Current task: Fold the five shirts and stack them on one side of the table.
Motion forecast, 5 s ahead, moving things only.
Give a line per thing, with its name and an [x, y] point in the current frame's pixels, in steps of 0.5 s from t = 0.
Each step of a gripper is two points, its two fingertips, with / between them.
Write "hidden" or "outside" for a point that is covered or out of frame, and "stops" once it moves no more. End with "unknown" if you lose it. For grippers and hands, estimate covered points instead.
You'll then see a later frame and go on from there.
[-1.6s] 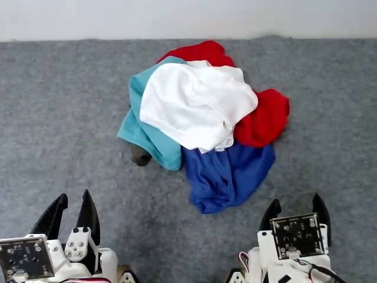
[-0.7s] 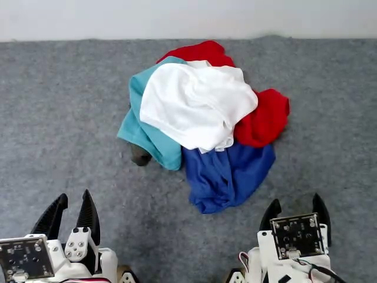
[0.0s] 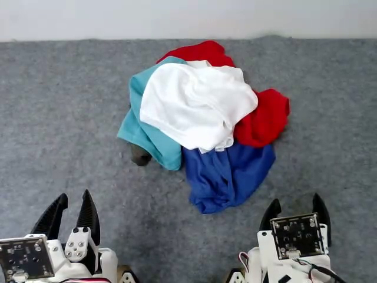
left gripper: [64, 194]/[87, 189] [64, 194]/[87, 189] [64, 194]/[87, 189] [64, 194]/[87, 189] [64, 194]/[87, 189] [64, 194]/[87, 189] [58, 195]/[81, 190] [53, 197]/[75, 190] [48, 198]/[70, 190] [40, 177]/[62, 169] [43, 159]/[65, 153]
right gripper: [277, 199]/[316, 193] [277, 199]/[316, 193] [277, 199]/[316, 193] [277, 199]/[316, 193] [277, 199]/[316, 193] [277, 199]/[316, 193] [279, 195]/[320, 189] [281, 190]/[323, 185] [283, 186]/[326, 181] [282, 180]/[325, 172] [279, 176]/[321, 166]

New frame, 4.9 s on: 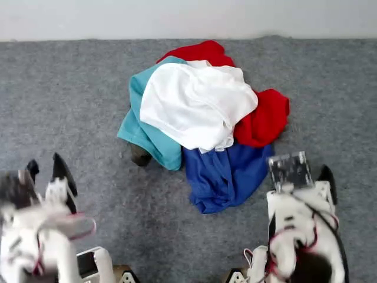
white shirt: [198, 105] [198, 105] [198, 105] [201, 104] [210, 99] [182, 94] [131, 92] [88, 102] [45, 113] stops
teal shirt: [160, 114] [160, 114] [160, 114] [161, 113] [163, 111] [140, 108] [99, 110] [56, 130] [13, 150] stops
left gripper: [34, 160]/[56, 153] [78, 155]/[101, 156] [114, 143]/[137, 152] [145, 119]/[172, 128] [183, 111]/[198, 116] [143, 102]/[149, 103] [77, 91]/[85, 90] [80, 91]/[101, 89] [82, 91]/[118, 88] [166, 106]/[194, 114] [183, 114]/[193, 117]
right gripper: [282, 176]/[325, 165] [271, 178]/[307, 168] [261, 179]/[292, 169] [269, 181]/[299, 173] [275, 183]/[306, 175] [275, 183]/[306, 176] [274, 184]/[305, 176] [268, 188]/[299, 179] [262, 192]/[293, 182] [260, 198]/[290, 187] [259, 199]/[289, 187]

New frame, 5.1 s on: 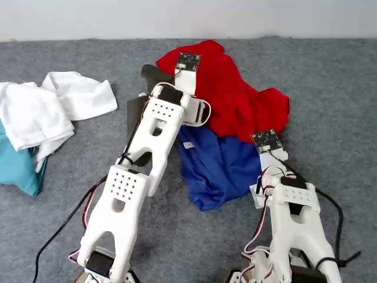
white shirt: [45, 113] [45, 113] hidden hidden hidden [33, 120] stops
red shirt: [226, 93] [197, 83] [94, 78] [73, 80] [73, 84] [72, 87] stops
royal blue shirt: [218, 159] [178, 137] [81, 122] [58, 129] [53, 140] [50, 148] [51, 148] [51, 148] [59, 143] [70, 136] [97, 134]
dark olive printed shirt: [160, 115] [124, 116] hidden hidden hidden hidden hidden [46, 139] stops
left gripper: [186, 115]/[191, 117] [129, 90]/[134, 90] [22, 85]/[24, 83] [0, 95]/[3, 90] [0, 107]/[3, 101] [10, 121]/[16, 113] [34, 136]/[49, 128] [59, 150]/[82, 143] [77, 135]/[95, 131] [93, 112]/[102, 111] [125, 105]/[130, 106]

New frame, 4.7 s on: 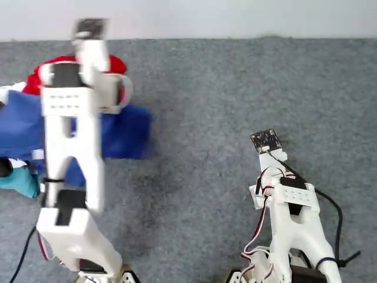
royal blue shirt: [74, 133] [112, 135] [151, 136] [190, 137] [194, 145] [199, 147] stops
left gripper: [100, 103]/[105, 104] [141, 106]/[146, 108] [183, 109]/[187, 111] [224, 112]/[228, 115] [215, 118]/[234, 132] [199, 129]/[219, 143] [168, 144]/[188, 159] [150, 162]/[170, 177] [148, 162]/[167, 177] [148, 164]/[167, 179] [153, 166]/[171, 181]
right gripper: [259, 199]/[289, 187] [263, 197]/[293, 187] [267, 195]/[297, 186] [270, 193]/[301, 186] [270, 193]/[301, 186] [265, 195]/[295, 186] [231, 181]/[258, 167] [211, 184]/[233, 165] [209, 182]/[232, 163] [211, 184]/[233, 165] [213, 187]/[235, 169]

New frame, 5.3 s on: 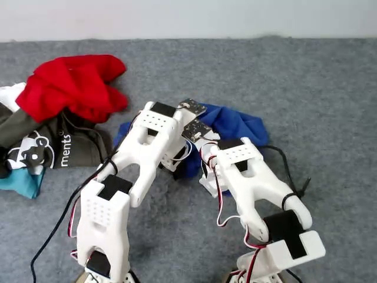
royal blue shirt: [199, 146] [199, 146] [199, 146] [200, 145] [199, 143] [199, 141] [200, 138] [201, 136] [198, 127] [213, 130] [221, 140]
left gripper: [158, 165]/[176, 179] [158, 165]/[176, 178] [168, 159]/[183, 170] [174, 157]/[182, 163] [174, 150]/[179, 153] [171, 142]/[175, 145] [167, 136]/[171, 139] [163, 130]/[167, 133] [135, 109]/[139, 111] [116, 111]/[121, 113] [110, 120]/[115, 123]
right gripper: [214, 188]/[236, 170] [214, 186]/[236, 169] [217, 187]/[234, 174] [221, 183]/[229, 177] [221, 177]/[225, 174] [233, 171]/[237, 169] [255, 166]/[259, 164] [277, 162]/[282, 160] [305, 144]/[310, 144] [334, 130]/[339, 131] [345, 132]/[350, 133]

